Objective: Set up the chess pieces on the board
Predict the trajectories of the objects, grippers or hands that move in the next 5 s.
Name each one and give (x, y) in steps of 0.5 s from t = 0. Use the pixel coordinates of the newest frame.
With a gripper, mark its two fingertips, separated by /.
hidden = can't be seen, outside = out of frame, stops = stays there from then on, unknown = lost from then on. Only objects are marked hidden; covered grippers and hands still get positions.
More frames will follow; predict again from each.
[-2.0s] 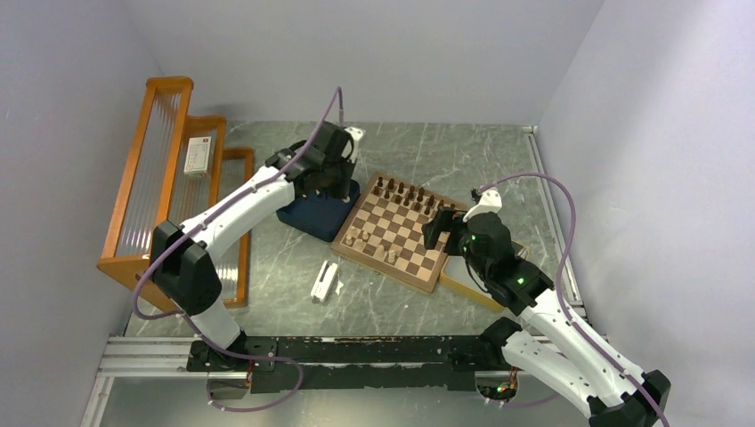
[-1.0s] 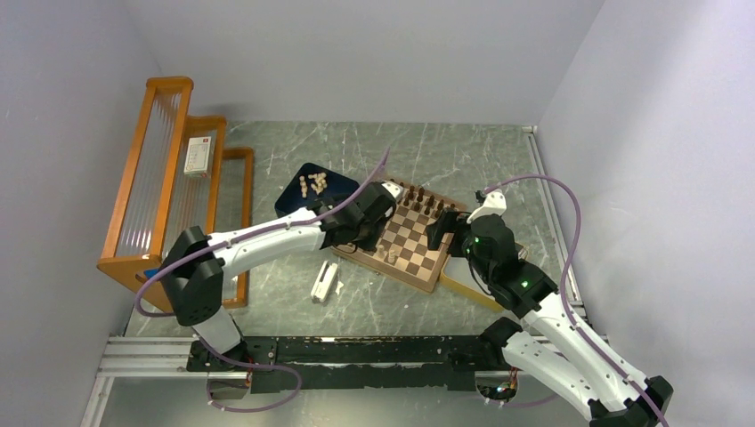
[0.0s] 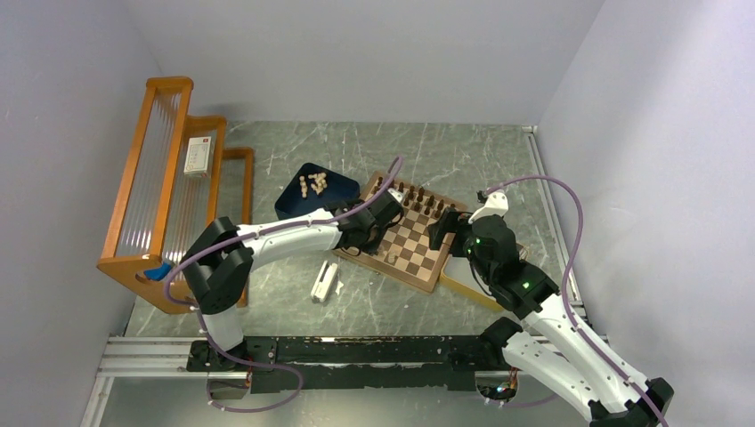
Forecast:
robot's left gripper: (370, 244)/(373, 246) (371, 243)/(374, 245) (373, 243)/(376, 244) (373, 243)/(376, 245) (372, 243)/(376, 245) (372, 243)/(376, 245) (372, 243)/(375, 245) (369, 241)/(376, 245) (367, 235)/(374, 239) (337, 190)/(346, 192) (306, 171)/(314, 172)

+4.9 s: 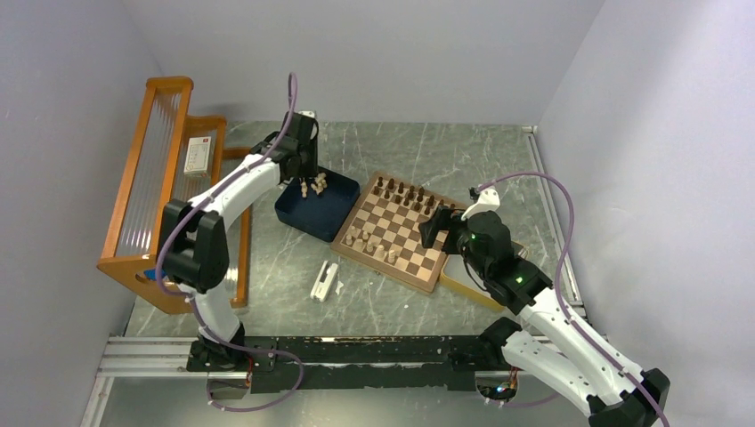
robot's left gripper: (305, 171)/(314, 171) (306, 177)/(311, 177) (305, 179)/(310, 180) (305, 181)/(309, 181) (304, 182)/(309, 183) (306, 184)/(309, 184) (308, 186)/(311, 186) (311, 170)/(314, 170) (327, 176)/(330, 176) (380, 214)/(382, 215) (396, 232)/(399, 234)
robot's right gripper: (421, 224)/(453, 226) (420, 225)/(452, 226) (420, 225)/(452, 227) (420, 225)/(452, 226) (421, 224)/(453, 226) (421, 224)/(453, 226) (421, 224)/(453, 226) (420, 225)/(452, 227) (420, 226)/(452, 228) (431, 219)/(464, 222) (448, 213)/(482, 219)

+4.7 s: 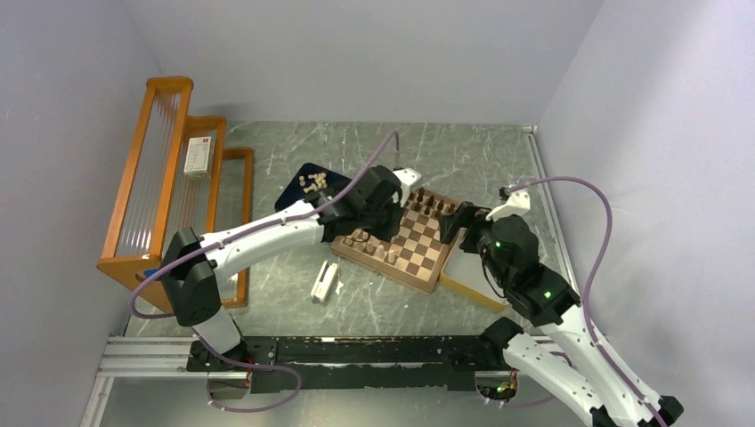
robot's left gripper: (396, 229)/(398, 231) (394, 227)/(396, 229) (384, 220)/(386, 221) (376, 233)/(379, 234) (377, 233)/(379, 234) (377, 235)/(379, 237) (376, 236)/(379, 238) (376, 237)/(380, 239) (375, 238)/(380, 241) (383, 221)/(392, 226) (363, 191)/(369, 194)

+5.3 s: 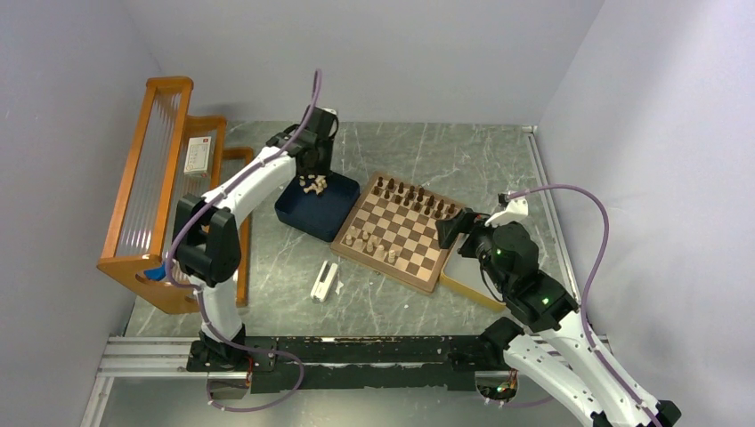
light wooden pawn: (320, 189) (320, 189) (320, 189) (320, 189) (320, 189) (322, 188) (327, 185) (342, 189) hidden hidden hidden
robot's left gripper: (321, 169)/(328, 171) (319, 182)/(325, 183) (317, 180)/(323, 181) (319, 184)/(324, 184) (320, 185)/(323, 185) (323, 186)/(326, 186) (325, 176)/(327, 176) (350, 190)/(352, 191) (389, 219)/(391, 221) (393, 233)/(395, 234) (391, 234)/(393, 236)

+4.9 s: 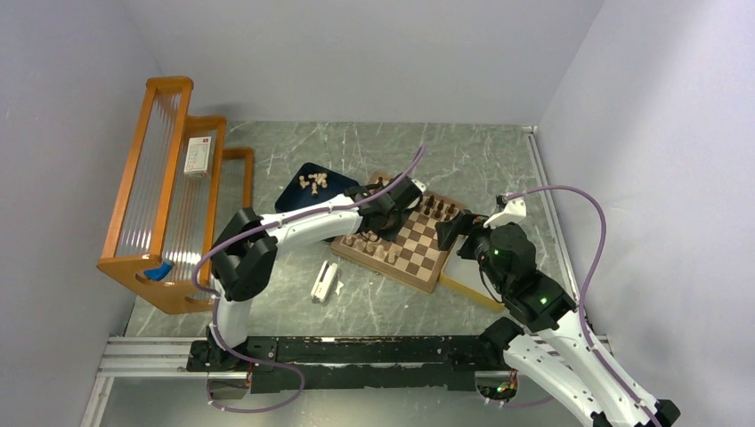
robot's left gripper: (391, 234)/(393, 235) (389, 239)/(391, 240) (389, 239)/(391, 241) (388, 241)/(390, 243) (388, 241)/(391, 243) (388, 242)/(390, 244) (388, 242)/(390, 244) (385, 242)/(391, 246) (393, 226)/(399, 231) (357, 189)/(364, 192) (320, 179)/(329, 181)

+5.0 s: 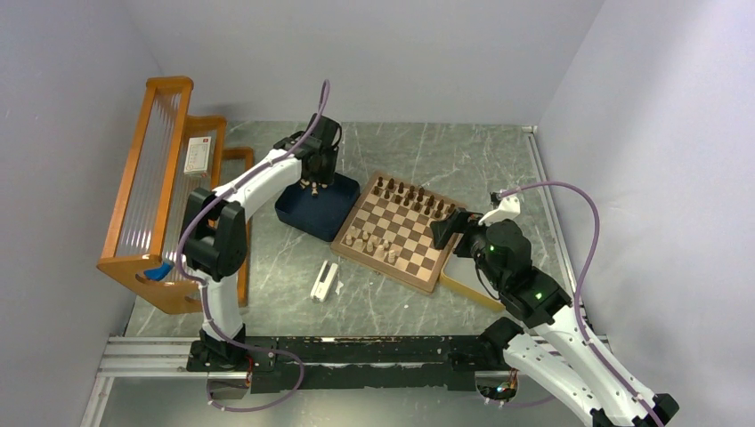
light wooden pawn: (315, 189) (315, 189) (315, 190) (315, 191) (317, 192) (347, 196) (363, 204) (366, 211) (366, 215) stops
robot's left gripper: (320, 179)/(329, 181) (314, 185)/(323, 186) (311, 192)/(319, 193) (316, 192)/(319, 192) (317, 192)/(320, 192) (342, 198)/(345, 199) (361, 207)/(363, 209) (365, 211)/(367, 213) (366, 215)/(367, 217) stops
robot's right gripper: (433, 222)/(465, 226) (433, 222)/(465, 226) (433, 222)/(465, 226) (430, 222)/(461, 225) (407, 224)/(437, 226) (385, 202)/(398, 203) (371, 197)/(379, 199) (367, 205)/(373, 207) (366, 208)/(371, 210) stops

